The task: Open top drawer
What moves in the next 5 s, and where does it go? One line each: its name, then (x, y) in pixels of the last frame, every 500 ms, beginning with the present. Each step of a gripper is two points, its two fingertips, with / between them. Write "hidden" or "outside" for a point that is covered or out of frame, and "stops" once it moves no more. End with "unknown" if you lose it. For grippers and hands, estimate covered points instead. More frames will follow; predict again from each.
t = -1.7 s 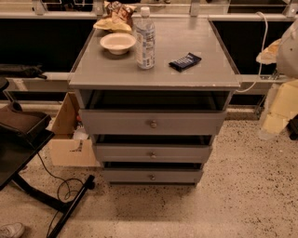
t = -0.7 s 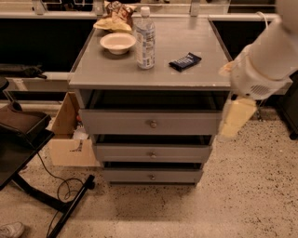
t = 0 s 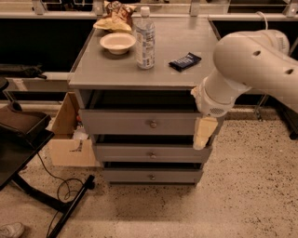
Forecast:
gray drawer with round knob: (153, 106) (153, 106) (153, 106) (153, 106) (153, 106) (153, 106) (153, 106) (153, 106) (153, 108) (153, 110) (153, 112)
robot gripper: (198, 148)/(192, 93) (195, 149)/(190, 97) (193, 147)/(189, 100) (192, 144)/(188, 101) (191, 141)/(188, 103) (191, 143)/(188, 107) (190, 145)/(188, 111) (191, 137)/(189, 117) (191, 128)/(190, 122) (192, 130)/(191, 124) (192, 133)/(191, 127)

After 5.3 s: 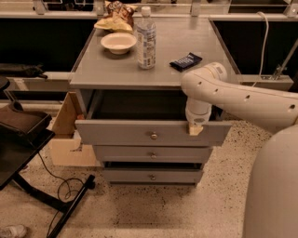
gray drawer with round knob: (153, 113) (153, 114) (153, 115) (152, 117) (152, 118) (153, 119) stops
robot gripper: (193, 135)/(192, 129) (194, 137)/(193, 131) (195, 138)/(193, 132) (195, 140)/(194, 134) (196, 142)/(194, 136) (196, 143)/(195, 137) (197, 145)/(196, 139) (197, 145)/(196, 139) (197, 145)/(196, 139) (202, 157)/(193, 128) (204, 164)/(192, 125)

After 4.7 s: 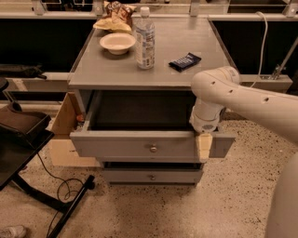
gray drawer with round knob: (153, 121) (153, 121) (153, 122) (153, 126) (153, 133) (153, 133) (153, 133) (153, 135) (153, 137) (153, 140) (153, 142)
robot gripper: (203, 161)/(193, 124) (204, 165)/(192, 126) (201, 169)/(192, 135) (197, 172)/(192, 148) (196, 169)/(193, 159) (195, 167)/(193, 160) (195, 169)/(193, 161) (196, 172)/(194, 164) (197, 176)/(194, 168) (198, 180)/(195, 172) (200, 184)/(197, 175)

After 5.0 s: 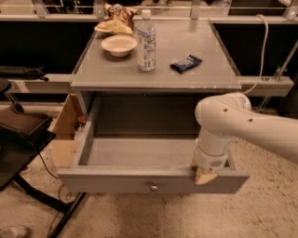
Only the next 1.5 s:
robot gripper: (200, 184)/(197, 175) (200, 187)/(197, 178) (201, 192)/(196, 177) (204, 197)/(195, 174)

